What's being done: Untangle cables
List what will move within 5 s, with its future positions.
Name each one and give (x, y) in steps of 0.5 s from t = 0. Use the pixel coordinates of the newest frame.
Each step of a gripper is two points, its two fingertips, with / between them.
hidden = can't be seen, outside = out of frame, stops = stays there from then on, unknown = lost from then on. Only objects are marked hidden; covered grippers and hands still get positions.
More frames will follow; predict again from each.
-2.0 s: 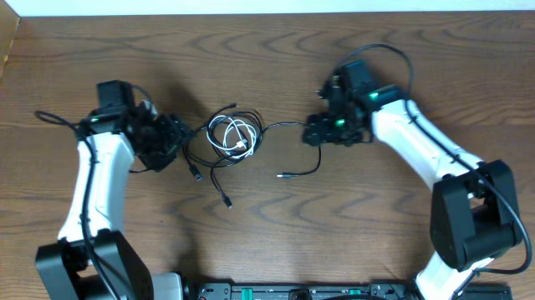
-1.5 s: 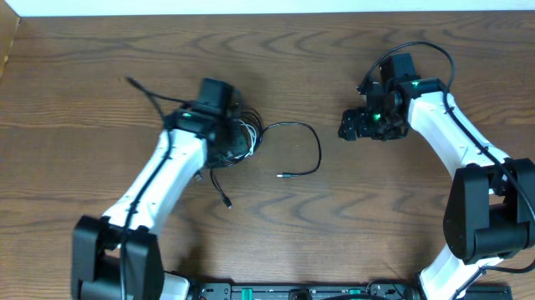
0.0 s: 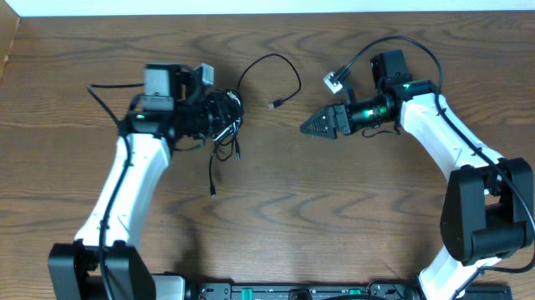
white cable: (226, 123) (245, 133) (260, 141) (260, 140) (257, 141) (252, 143) stops
black cable one: (246, 107) (262, 121) (276, 132) stops
black cable two: (224, 132) (238, 143) (250, 152) (250, 152) (248, 152) stops
robot's left gripper: (242, 110)/(243, 110) (254, 123)/(258, 118) (253, 125)/(253, 125) (238, 131)/(239, 130) (230, 133)/(231, 132) (226, 134)/(227, 133) stops
robot's right gripper: (301, 128)/(312, 124) (283, 139)/(294, 134) (279, 141)/(296, 138) (291, 136)/(294, 135) (276, 134)/(286, 134) (266, 142)/(276, 142) (268, 150)/(278, 151) (269, 153)/(279, 154) (267, 147)/(276, 149) (273, 146)/(280, 146) (274, 138)/(283, 139)

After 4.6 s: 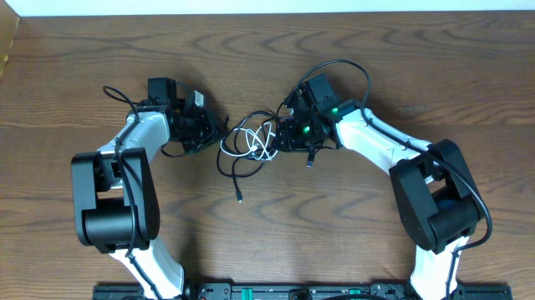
white cable: (252, 144) (253, 143) (246, 142) (256, 144) (265, 146) (275, 148) (268, 144) (263, 142) (262, 140) (261, 139) (268, 131)
black cable one: (272, 132) (272, 132) (265, 131) (276, 129) (288, 126) (299, 124) (300, 123) stops
black cable two: (245, 152) (245, 152) (235, 151) (243, 152) (251, 152) (259, 153) (261, 151) (262, 150) (262, 150) (262, 149) (266, 143)
robot's left gripper: (225, 134)/(227, 133) (225, 134)/(227, 133) (225, 134)/(227, 133) (225, 134)/(227, 133) (218, 134)/(222, 132) (253, 144)/(267, 143) (287, 144)/(301, 148) (284, 146)/(292, 148) (281, 144)/(293, 147) (286, 142)/(290, 143) (289, 133)/(290, 133)
robot's right gripper: (272, 146)/(281, 146) (272, 139)/(281, 140) (252, 132)/(263, 131) (261, 133)/(275, 131) (298, 141)/(314, 141) (340, 140)/(360, 141) (347, 133)/(361, 134) (344, 132)/(358, 132) (337, 133)/(353, 132) (335, 133)/(351, 132) (326, 134)/(344, 131)

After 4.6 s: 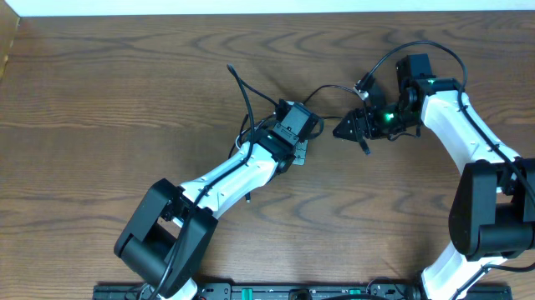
white cable: (261, 139) (269, 129) (278, 118) (290, 132) (302, 145) (306, 133) (327, 141) (327, 146) (320, 148) (327, 150) (343, 150)
black cable one: (300, 122) (303, 120) (305, 119) (309, 128) (313, 137) (312, 120) (314, 116) (313, 118) (310, 119) (312, 123) (319, 127)
black cable two: (262, 149) (267, 142) (273, 135) (286, 146) (298, 158) (322, 143) (334, 140) (331, 142) (324, 144) (329, 146) (343, 145)
robot's left gripper: (287, 142)/(288, 143) (290, 125)/(291, 126) (285, 108)/(286, 109) (302, 121)/(304, 121) (321, 122)/(323, 123) (258, 116)/(260, 116) (192, 119)/(195, 117) (197, 129)/(215, 121) (248, 141)/(267, 136) (266, 155)/(285, 151) (280, 153)/(298, 151)
robot's right gripper: (334, 133)/(351, 132) (323, 134)/(341, 131) (321, 135)/(339, 131) (311, 135)/(322, 131) (294, 142)/(311, 137) (322, 140)/(345, 139) (333, 135)/(363, 136) (320, 142)/(345, 142) (315, 147)/(331, 138) (323, 143)/(337, 136) (343, 136)/(362, 132)

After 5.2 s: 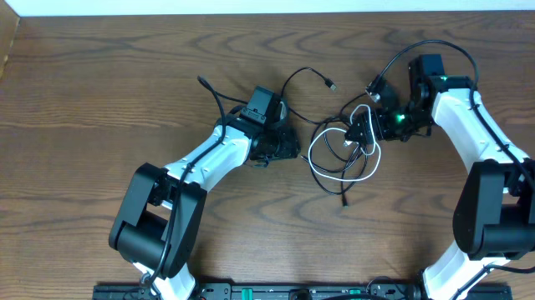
robot's left gripper: (282, 151)/(301, 150) (289, 154)/(310, 153) (288, 154)/(310, 153) (265, 143)/(287, 140) (238, 135)/(259, 130) stops
robot's right gripper: (347, 136)/(369, 134) (364, 137)/(396, 137) (406, 136)/(447, 142) (428, 143)/(469, 151) (418, 133)/(457, 142) (372, 121)/(401, 124) (342, 134)/(356, 135) (356, 117)/(358, 117) (346, 113)/(356, 109) (319, 140)/(338, 141) (299, 129)/(300, 129)

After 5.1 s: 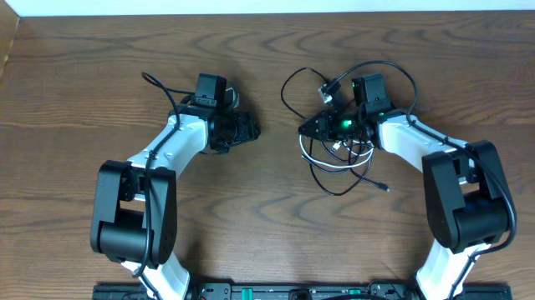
white cable: (338, 149) (339, 142) (345, 148) (347, 149) (347, 149) (347, 151) (350, 149) (352, 145) (349, 142) (346, 141) (343, 141)
robot's right gripper: (300, 130)/(300, 130) (307, 126)/(310, 126) (305, 124)/(319, 129) (321, 118)/(339, 125) (343, 117)/(373, 136) (330, 129)/(348, 147) (333, 136)/(356, 144) (368, 144)/(396, 160) (355, 127)/(369, 146) (348, 119)/(357, 137) (346, 108)/(356, 115)

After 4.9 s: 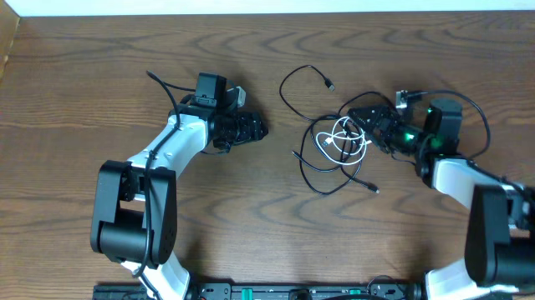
white cable: (343, 141) (342, 143) (344, 142) (313, 144) (312, 147) (311, 151) (310, 152) (310, 152) (313, 149) (315, 136) (328, 121)
black cable one: (319, 129) (319, 129) (319, 129) (304, 128) (299, 127) stops
black cable two: (348, 141) (348, 141) (348, 141) (322, 140) stops
robot's right gripper: (348, 111)/(360, 125) (340, 112)/(346, 115) (366, 111)/(374, 125) (320, 136)/(326, 139) (337, 135)/(343, 145) (314, 143)/(323, 152) (299, 146)/(317, 162) (293, 125)/(304, 135) (304, 116)/(311, 121) (315, 106)/(315, 106) (338, 84)/(338, 84)

